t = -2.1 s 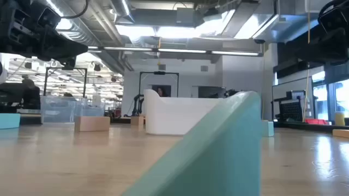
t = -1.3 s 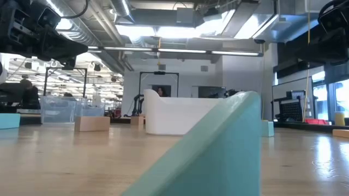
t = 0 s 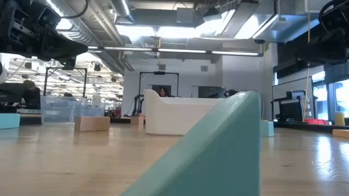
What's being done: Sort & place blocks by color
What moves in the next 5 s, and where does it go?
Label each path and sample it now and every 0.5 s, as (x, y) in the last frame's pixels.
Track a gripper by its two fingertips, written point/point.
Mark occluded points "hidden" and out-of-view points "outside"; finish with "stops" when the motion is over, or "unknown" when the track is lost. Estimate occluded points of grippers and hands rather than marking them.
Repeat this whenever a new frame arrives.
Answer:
robot's left gripper: (86, 49)/(86, 49) (86, 49)/(86, 49) (86, 49)/(86, 49) (86, 41)/(86, 41) (81, 37)/(81, 37) (88, 42)/(88, 42) (94, 27)/(94, 27) stops
robot's right gripper: (293, 55)/(292, 56) (277, 42)/(277, 42) (277, 23)/(277, 23) (284, 25)/(285, 26) (288, 35)/(293, 41) (291, 44)/(294, 50) (282, 63)/(274, 67) (271, 92)/(260, 93) (263, 102)/(254, 102) (258, 100)/(255, 102) (258, 114)/(262, 116)

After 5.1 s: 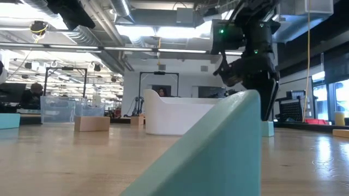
white plastic bin: (194, 114) (194, 114) (194, 114) (194, 114) (189, 114) (185, 114) stops
robot's left gripper: (95, 26)/(95, 26) (95, 26)/(95, 26) (86, 22)/(86, 22) stops
robot's right gripper: (260, 120)/(263, 121) (260, 121)/(262, 122) (247, 106)/(249, 107) (248, 105)/(249, 106) (238, 103)/(240, 106) (245, 104)/(249, 106) (248, 102)/(252, 105) (254, 103)/(259, 107) (256, 114)/(259, 114) (255, 117)/(258, 116) (257, 129)/(259, 127)

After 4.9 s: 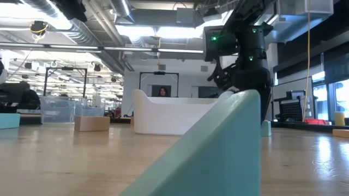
small teal block: (263, 128) (263, 128) (263, 128) (263, 128) (265, 128) (269, 118) (252, 87) (218, 86) hidden hidden hidden
robot's right gripper: (256, 127)/(258, 125) (257, 138)/(259, 135) (256, 139)/(258, 136) (258, 138)/(260, 136) (257, 134)/(257, 133) (271, 130)/(271, 130) (238, 80)/(241, 82) (196, 71)/(201, 74) (199, 107)/(203, 109) (200, 110)/(205, 112) (175, 87)/(181, 90)

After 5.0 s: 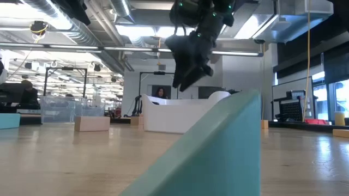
robot's right gripper: (175, 87)/(181, 90) (173, 94)/(173, 94) (182, 103)/(182, 103) (182, 104)/(182, 104) (178, 112)/(178, 112) (170, 111)/(170, 111) (183, 72)/(183, 72) (221, 93)/(221, 93) (217, 101)/(217, 101) (197, 78)/(197, 78) (176, 34)/(176, 34)

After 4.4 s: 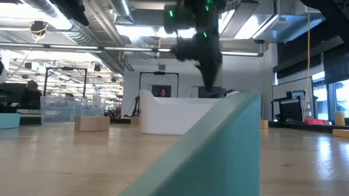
robot's left gripper: (89, 24)/(89, 24) (94, 21)/(94, 21) (83, 42)/(83, 41) (76, 63)/(77, 61) (76, 65)/(77, 63) (76, 63)/(77, 61) (76, 63)/(77, 61) (76, 63)/(78, 61) (77, 63)/(78, 61) (82, 62)/(84, 60) (81, 62)/(83, 60)
robot's right gripper: (208, 90)/(208, 90) (178, 38)/(178, 38) (177, 31)/(177, 31) (177, 31)/(177, 31) (177, 25)/(177, 25) outside outside outside (202, 0)/(202, 0) stops

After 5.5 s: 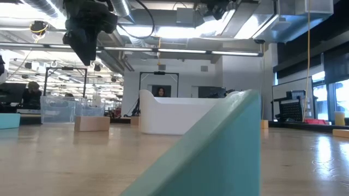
peach rectangular block: (92, 124) (92, 124) (92, 124) (92, 124) (92, 124) (92, 120) (101, 97) (109, 64) (90, 82) (88, 106) (88, 115)
robot's left gripper: (89, 65)/(94, 60) (97, 81)/(101, 78) (97, 107)/(101, 106) (96, 111)/(99, 111) (94, 123)/(98, 123) (89, 129)/(91, 130) (98, 101)/(100, 100) (103, 64)/(108, 62) (88, 84)/(95, 84) (91, 110)/(98, 110) (87, 114)/(94, 114)
robot's right gripper: (203, 0)/(202, 1) (202, 0)/(202, 1) (202, 0)/(202, 1) (202, 0)/(202, 1) (202, 0)/(202, 1) (202, 0)/(202, 1) (202, 0)/(202, 1) (197, 7)/(197, 7) (197, 17)/(197, 18) stops

